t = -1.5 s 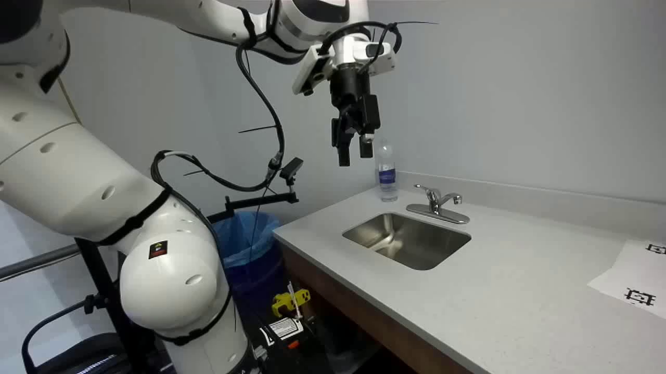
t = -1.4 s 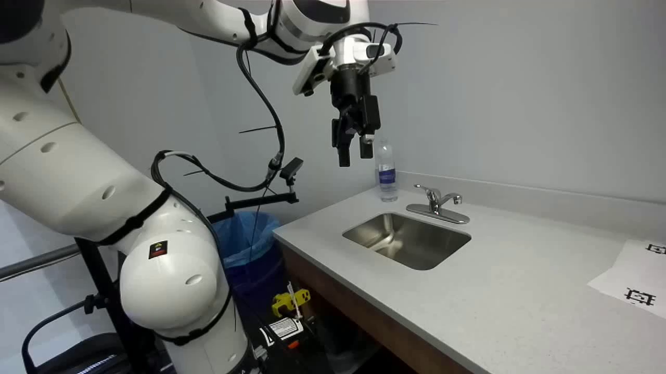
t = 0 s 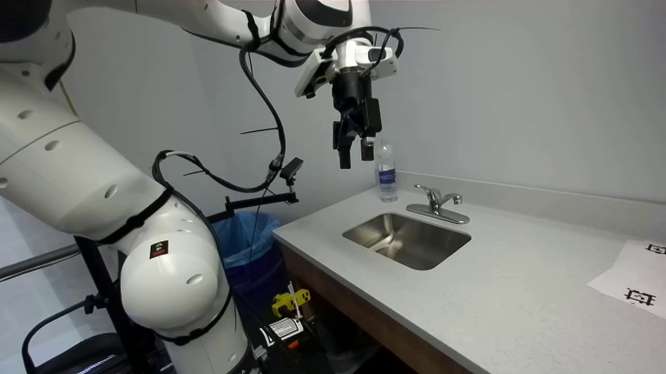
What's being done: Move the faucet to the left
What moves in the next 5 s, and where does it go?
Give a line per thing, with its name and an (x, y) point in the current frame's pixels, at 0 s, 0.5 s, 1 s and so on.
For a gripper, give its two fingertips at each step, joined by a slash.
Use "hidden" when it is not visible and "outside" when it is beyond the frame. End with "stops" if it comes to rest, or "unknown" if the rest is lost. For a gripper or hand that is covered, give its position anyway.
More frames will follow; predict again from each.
gripper: (369, 159)/(348, 168) (383, 168)/(364, 175) (405, 168)/(386, 172) (425, 171)/(405, 172) (432, 172)/(412, 172) (432, 175)/(412, 175) (444, 180)/(423, 179) (464, 184)/(439, 183) (472, 184)/(448, 181) (465, 184)/(447, 181) (465, 190)/(450, 186)

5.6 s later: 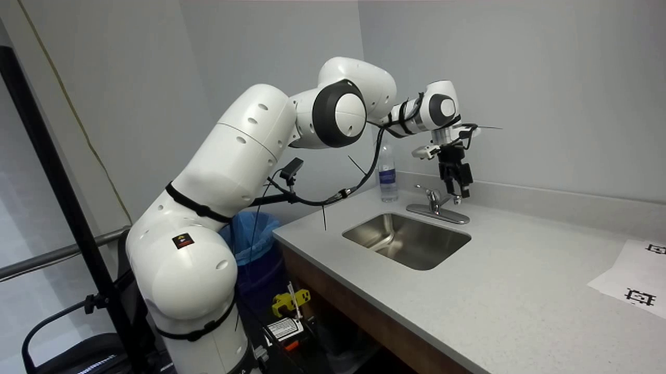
chrome faucet spout: (448, 201) (448, 201) (444, 201) (436, 202) (430, 202) stops
gripper: (466, 197)/(452, 193) (465, 197)/(451, 193) (459, 198)/(444, 195) (446, 199)/(431, 196) (434, 196)/(417, 192) (409, 193)/(393, 189) (405, 194)/(389, 189) (416, 195)/(400, 192) (420, 196)/(403, 192) stops

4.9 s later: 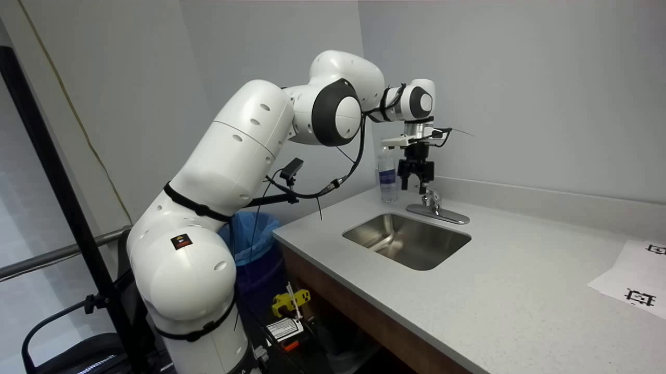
chrome faucet spout: (428, 202) (429, 202) (428, 202) (428, 202) (421, 200) (414, 199) (410, 197) stops
gripper: (422, 194)/(405, 190) (433, 197)/(416, 194) (439, 204)/(422, 201) (432, 206)/(414, 203) (421, 204)/(404, 200) (408, 202)/(391, 198) (403, 201)/(386, 196) (398, 202)/(383, 194) (391, 203)/(377, 194) (391, 202)/(378, 193) (391, 198)/(378, 188)

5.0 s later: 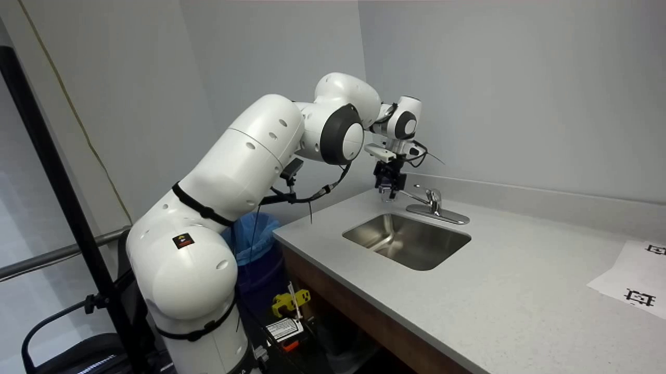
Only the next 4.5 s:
gripper: (391, 198)/(378, 188) (390, 196)/(377, 186) (390, 195)/(377, 184) (390, 194)/(377, 184) (393, 190)/(379, 181) (407, 175)/(390, 166) (403, 180)/(384, 172) (402, 183)/(381, 177) stops

